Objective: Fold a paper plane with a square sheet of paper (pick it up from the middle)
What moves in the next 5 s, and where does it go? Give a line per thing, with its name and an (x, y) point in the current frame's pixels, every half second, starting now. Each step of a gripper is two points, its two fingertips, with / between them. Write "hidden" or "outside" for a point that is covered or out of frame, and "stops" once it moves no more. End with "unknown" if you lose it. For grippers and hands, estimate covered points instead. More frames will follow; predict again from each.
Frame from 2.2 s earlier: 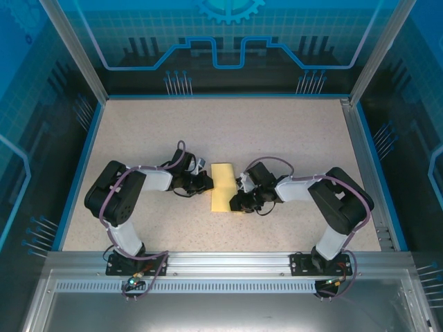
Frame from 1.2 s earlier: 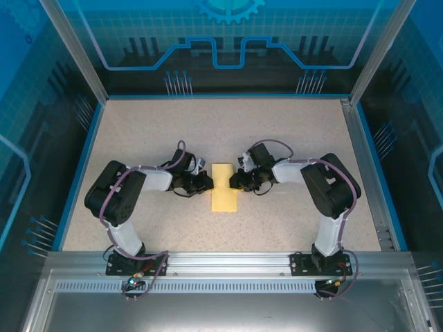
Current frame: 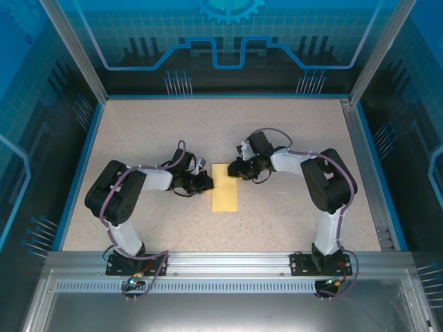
robot's right gripper: (228, 175)/(231, 176) (229, 177)/(232, 178) (228, 167)/(231, 168) (229, 169)/(232, 171) (227, 166)/(231, 168) (229, 167)/(233, 169) (232, 165)/(236, 167) (232, 164)/(236, 167) (230, 161)/(234, 164) (231, 164)/(235, 167) (229, 169)/(234, 172)

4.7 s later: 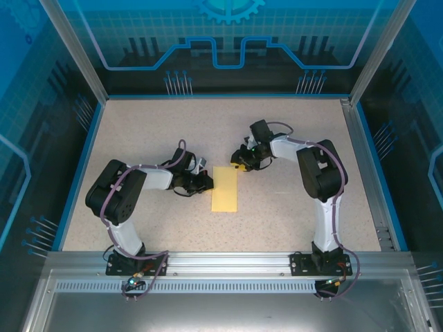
robot's right gripper: (231, 164)/(236, 167) (228, 184)/(233, 186) (228, 192)/(233, 194) (229, 199)/(234, 201) (229, 203)/(234, 205) (230, 207)/(235, 209) (230, 209)/(236, 211) (236, 195)/(243, 195) (220, 202)/(230, 194) (209, 210)/(217, 199) (215, 203)/(216, 203)

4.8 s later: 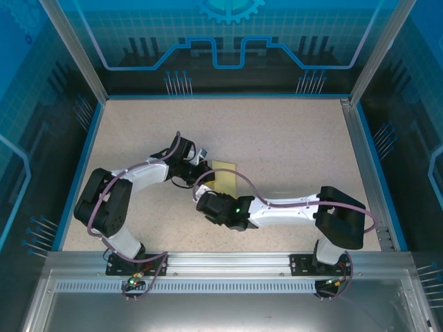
robot's left gripper: (215, 181)/(216, 180) (212, 183)/(218, 179) (205, 178)/(214, 173) (204, 185)/(214, 180) (212, 189)/(220, 184) (215, 192)/(221, 189) (216, 194)/(221, 191) (218, 195)/(223, 192) (219, 194)/(224, 191) (219, 190)/(224, 187) (223, 188)/(228, 185)
robot's right gripper: (214, 205)/(217, 201) (218, 201)/(218, 201) (225, 198)/(225, 198) (229, 193)/(229, 193) (230, 189)/(230, 189) (230, 187)/(230, 187) (232, 191)/(232, 191) stops

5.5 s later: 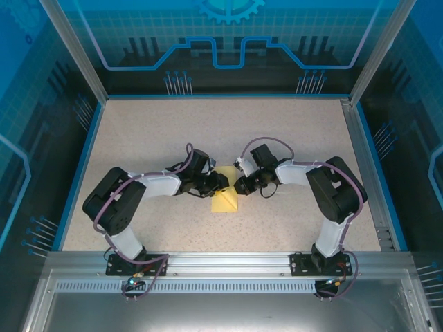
robot's right gripper: (235, 190)/(235, 190) (234, 190)/(235, 190) (234, 191)/(235, 190) (233, 184)/(237, 182) (231, 200)/(231, 200) (228, 203)/(229, 203) (231, 205)/(232, 205) (231, 206)/(232, 206) (233, 209)/(234, 209) (232, 201)/(234, 201) (232, 206)/(234, 206)

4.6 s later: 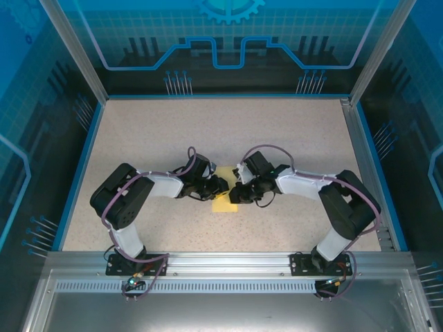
robot's left gripper: (225, 193)/(228, 191) (225, 193)/(228, 191) (225, 193)/(229, 191) (225, 194)/(229, 191) (225, 194)/(229, 191) (224, 194)/(229, 191) (226, 188)/(229, 186) (227, 198)/(228, 197) (222, 195)/(224, 194) (215, 190)/(218, 189) (209, 186)/(213, 183)
robot's right gripper: (230, 202)/(232, 202) (233, 206)/(234, 206) (235, 207)/(237, 207) (238, 211)/(240, 211) (236, 206)/(239, 207) (233, 205)/(235, 206) stops

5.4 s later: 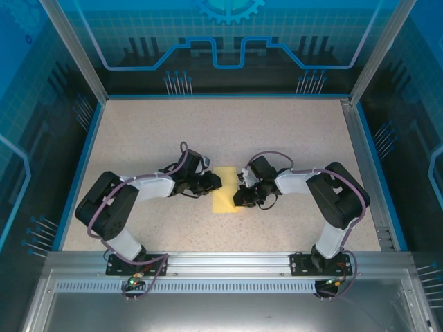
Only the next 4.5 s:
robot's right gripper: (234, 206)/(235, 206) (233, 205)/(235, 205) (221, 197)/(223, 197) (223, 201)/(224, 201) (225, 204)/(227, 204) (229, 208)/(230, 208) (232, 212)/(235, 212) (238, 212)/(240, 213) (234, 199)/(239, 200) (233, 198)/(238, 199)

